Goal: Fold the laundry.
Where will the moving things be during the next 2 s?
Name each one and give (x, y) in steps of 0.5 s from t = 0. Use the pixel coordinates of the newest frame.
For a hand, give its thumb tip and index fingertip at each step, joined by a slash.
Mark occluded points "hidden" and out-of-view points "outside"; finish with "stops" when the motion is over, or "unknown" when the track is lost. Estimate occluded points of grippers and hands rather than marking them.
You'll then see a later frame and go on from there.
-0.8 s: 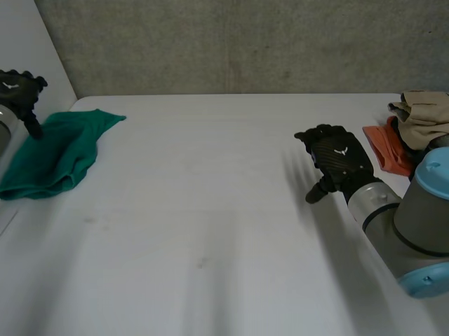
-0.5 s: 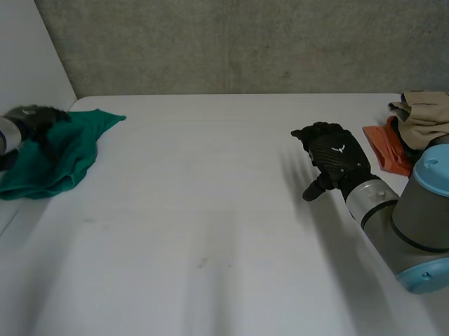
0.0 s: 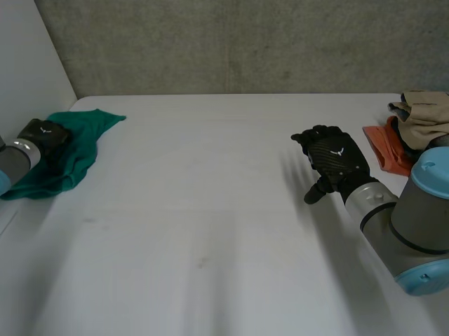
green cloth: (58, 153) (62, 153) (107, 129) (152, 105) (180, 91)
left black-gloved robot hand: (55, 169)/(69, 138) (62, 176)/(75, 150) outside outside outside
right black-gloved robot hand: (307, 201)/(293, 137) (310, 199)/(295, 135) (327, 181)/(316, 117) (343, 164)/(337, 98) (353, 153)/(350, 87)

